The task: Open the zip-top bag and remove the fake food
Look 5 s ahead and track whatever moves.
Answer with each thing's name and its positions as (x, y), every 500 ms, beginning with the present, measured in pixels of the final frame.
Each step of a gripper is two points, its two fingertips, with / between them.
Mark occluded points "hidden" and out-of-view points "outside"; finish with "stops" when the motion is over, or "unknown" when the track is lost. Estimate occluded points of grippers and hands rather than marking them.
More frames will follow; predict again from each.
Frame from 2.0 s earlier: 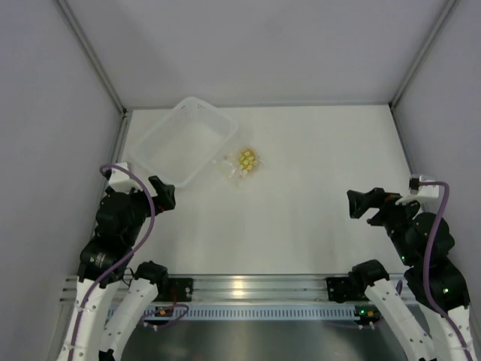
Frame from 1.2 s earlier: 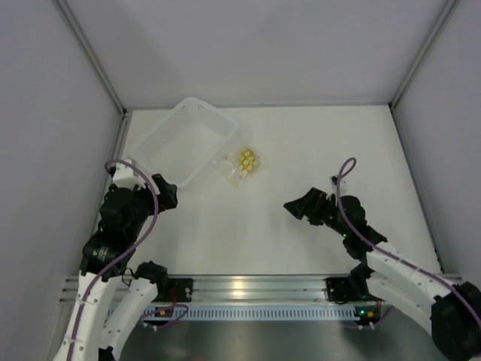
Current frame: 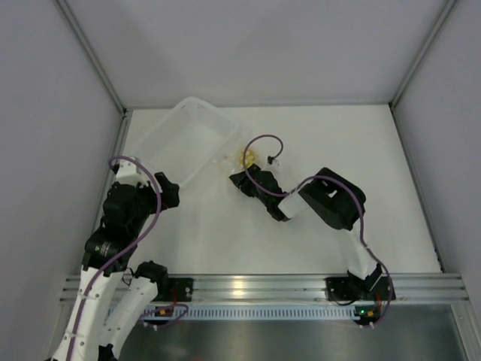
clear zip-top bag: (240, 164) (249, 176) (267, 181) (282, 183) (291, 189) (291, 189) (291, 194) (293, 198) (293, 199) (291, 199) (276, 195)
yellow fake food: (247, 159) (256, 171) (276, 178) (293, 183) (302, 192) (301, 190) (299, 196) (302, 203) (301, 204) (299, 204) (277, 206)
robot's left gripper: (150, 191)/(177, 186) (160, 190)/(185, 188) (224, 203)/(244, 205) (248, 192)/(261, 209) (253, 185)/(262, 209) (258, 182)/(262, 211) (268, 189)/(267, 213) (266, 196)/(265, 205) (264, 195)/(263, 201) (263, 198)/(263, 198) (257, 196)/(257, 196)
robot's right gripper: (231, 177)/(236, 181) (247, 191)/(247, 191) (271, 203)/(271, 203) (289, 181)/(289, 181) (295, 178)/(295, 178) (298, 185)/(298, 185) (300, 188)/(300, 188) (304, 186)/(304, 186) (302, 185)/(302, 185) (303, 185)/(302, 185) (311, 173)/(328, 166)

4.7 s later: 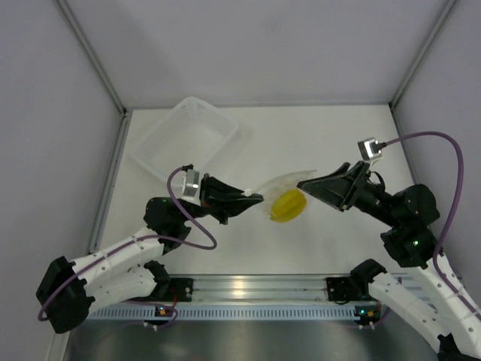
clear zip-top bag: (284, 195) (271, 195) (257, 196) (259, 208) (261, 219) (265, 226) (267, 229) (266, 221) (260, 203) (263, 213) (265, 225)
yellow fake food: (288, 205) (270, 206) (252, 206) (255, 217) (257, 225) (260, 232) (261, 233) (261, 225) (255, 208) (257, 217) (259, 228)
robot's left gripper: (262, 197)/(262, 197) (257, 188)/(257, 188) (250, 193)/(250, 193) (258, 198)/(258, 198) (261, 213)/(261, 213) (262, 220)/(262, 220) (262, 222)/(262, 222) (251, 209)/(251, 209) (241, 182)/(241, 182) (249, 201)/(249, 201) (254, 217)/(254, 217)
robot's right gripper: (302, 183)/(298, 182) (313, 179)/(335, 167) (288, 201)/(299, 182) (279, 199)/(286, 181) (261, 212)/(265, 191) (261, 217)/(261, 203) (259, 214)/(259, 212) (271, 211)/(271, 210) (286, 205)/(287, 204) (287, 207)/(291, 198) (279, 210)/(284, 198)

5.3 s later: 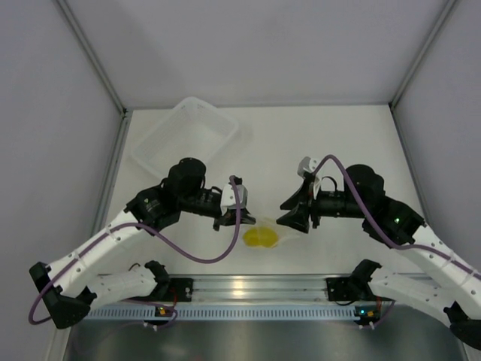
clear zip-top bag: (268, 232) (268, 231) (275, 227) (280, 196) (283, 184) (276, 184) (269, 189) (261, 195) (262, 198) stops
yellow fake food: (260, 237) (261, 235) (269, 230) (278, 205) (283, 192) (276, 193) (270, 196) (260, 200) (261, 203) (263, 210) (264, 208)
robot's left gripper: (255, 222)/(255, 222) (259, 221)/(259, 221) (264, 214)/(264, 214) (254, 185)/(269, 205) (253, 182)/(275, 180) (259, 182)/(275, 180) (258, 182)/(258, 182) (246, 184)/(246, 184) (247, 187)/(247, 187) (240, 194)/(249, 193) (256, 195)/(262, 192)
robot's right gripper: (276, 220)/(280, 207) (274, 220)/(275, 215) (275, 214)/(275, 214) (282, 185)/(282, 185) (282, 176)/(282, 176) (277, 176)/(278, 176) (273, 180)/(273, 180) (279, 182)/(279, 182) (278, 184)/(278, 184) (276, 192)/(276, 192) (267, 190)/(267, 190)

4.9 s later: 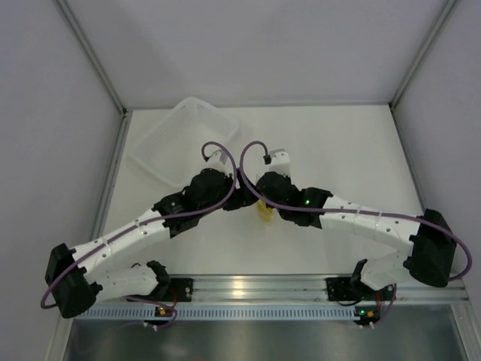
robot's left gripper: (246, 197)/(263, 193) (265, 187)/(265, 187) (258, 196)/(258, 196) (256, 198)/(256, 198) (236, 208)/(236, 208) (229, 217)/(230, 216) (241, 221)/(241, 221) (236, 214)/(236, 214) (240, 209)/(240, 209) (250, 203)/(250, 203) (250, 209)/(250, 209)
robot's right gripper: (270, 190)/(270, 190) (266, 190)/(266, 190) (266, 190)/(266, 190) (260, 196)/(260, 196) (256, 197)/(256, 197) (245, 208)/(245, 208) (248, 205)/(248, 205) (248, 208)/(248, 208) (249, 208)/(249, 208) (251, 212)/(251, 212) (259, 207)/(259, 207)

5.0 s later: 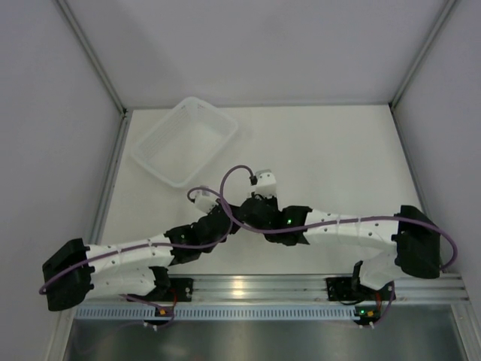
clear zip-top bag: hidden (262, 215) (269, 215) (276, 217) (275, 217) (277, 215) (278, 216) (278, 216) (280, 214) (288, 216) (284, 222)
yellow fake food: hidden hidden hidden hidden hidden (277, 209) (277, 209) (278, 209) (280, 207) (289, 210) (284, 218)
robot's left gripper: (250, 209)/(250, 209) (259, 209)/(259, 209) (268, 213)/(268, 213) (267, 217)/(267, 217) (267, 219)/(269, 218) (268, 223)/(279, 217) (267, 224)/(279, 217) (263, 223)/(276, 217) (263, 222)/(279, 216) stops
robot's right gripper: (259, 207)/(259, 207) (263, 206)/(263, 206) (272, 206)/(272, 206) (280, 204)/(280, 204) (278, 207)/(278, 207) (282, 212)/(282, 212) (282, 214)/(282, 214) (278, 216)/(278, 216) (281, 216)/(281, 216) (283, 221)/(283, 221) (281, 221)/(282, 221)

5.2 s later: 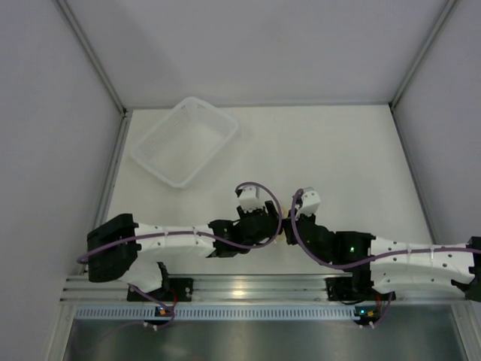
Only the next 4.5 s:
clear zip-top bag: (283, 224) (277, 229) (277, 229) (277, 227) (278, 223) (282, 219) (287, 216) (293, 214) (297, 213) (300, 214)
yellow fake food: (282, 220) (277, 227) (275, 226) (274, 223) (276, 218) (280, 213) (285, 211) (291, 209) (295, 209) (298, 210)
robot's left gripper: (265, 220)/(282, 218) (269, 222)/(275, 221) (279, 223)/(279, 223) (278, 224)/(281, 222) (270, 223)/(280, 220) (272, 224)/(285, 220) (273, 223)/(286, 219) (279, 222)/(292, 219) (285, 220)/(295, 218) (287, 217)/(299, 215)
robot's right gripper: (282, 220)/(282, 220) (276, 220)/(277, 220) (276, 221)/(276, 221) (279, 222)/(279, 222) (281, 221)/(281, 221) (288, 221)/(288, 221) (290, 222)/(290, 222) (296, 221)/(296, 221) (300, 221)/(300, 221) (304, 222)/(304, 222)

